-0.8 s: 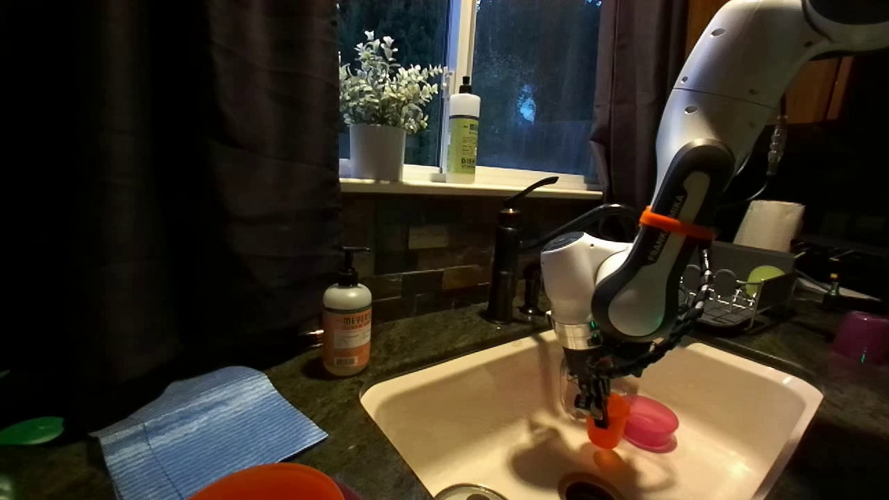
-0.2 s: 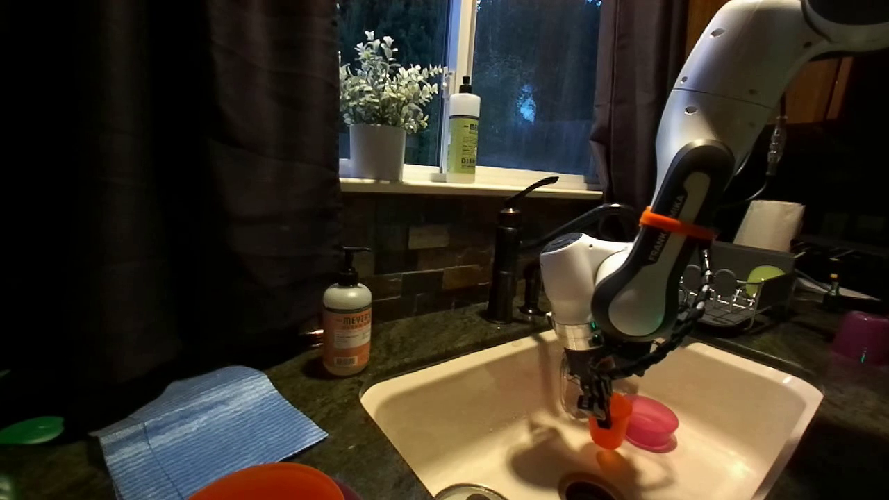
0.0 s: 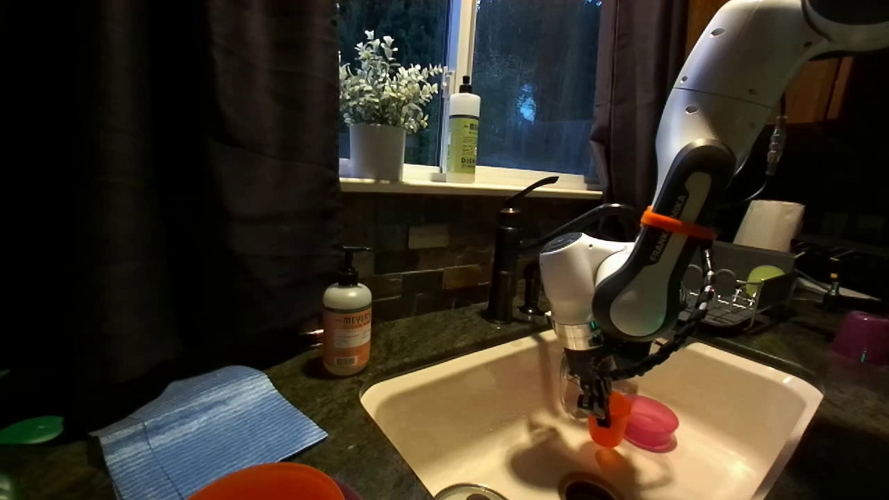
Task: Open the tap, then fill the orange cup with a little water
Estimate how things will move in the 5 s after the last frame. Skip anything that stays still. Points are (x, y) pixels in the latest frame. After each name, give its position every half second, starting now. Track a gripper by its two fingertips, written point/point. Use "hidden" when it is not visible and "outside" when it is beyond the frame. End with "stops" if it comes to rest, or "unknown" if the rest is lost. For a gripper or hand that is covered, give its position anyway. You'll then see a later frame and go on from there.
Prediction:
orange plastic cup: (608, 419) (608, 417) (607, 415) (607, 414) (607, 414) (607, 414) (607, 414) (603, 419) (595, 425) (583, 435) (576, 445)
gripper: (605, 422)/(604, 424) (604, 419)/(603, 421) (604, 418)/(604, 419) (604, 417)/(604, 419) (604, 417)/(604, 419) (604, 417)/(604, 419) (604, 417)/(603, 419) (600, 421)/(599, 423) (592, 430)/(591, 432) (577, 432)/(577, 434) (573, 433)/(567, 444)

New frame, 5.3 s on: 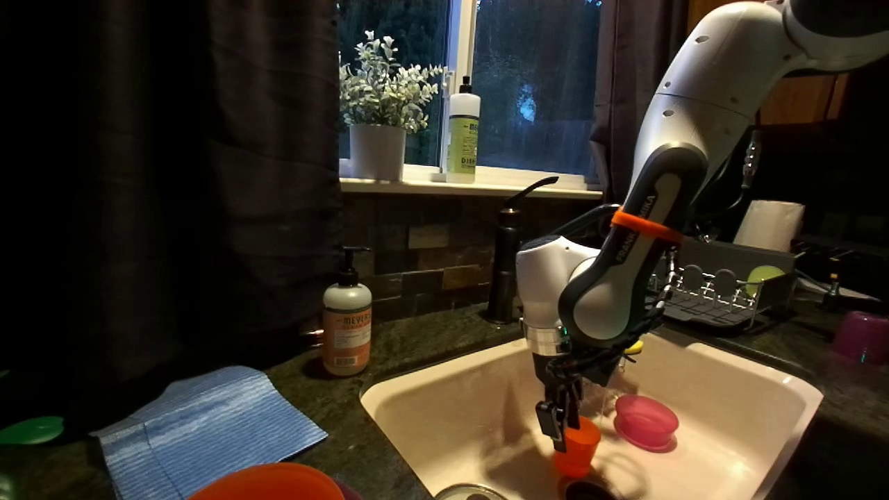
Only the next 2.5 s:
gripper: (573, 427)/(561, 447) (565, 416)/(541, 446) (567, 398)/(531, 423) (585, 379)/(542, 395) (601, 376)/(552, 388) (610, 377)/(559, 389)

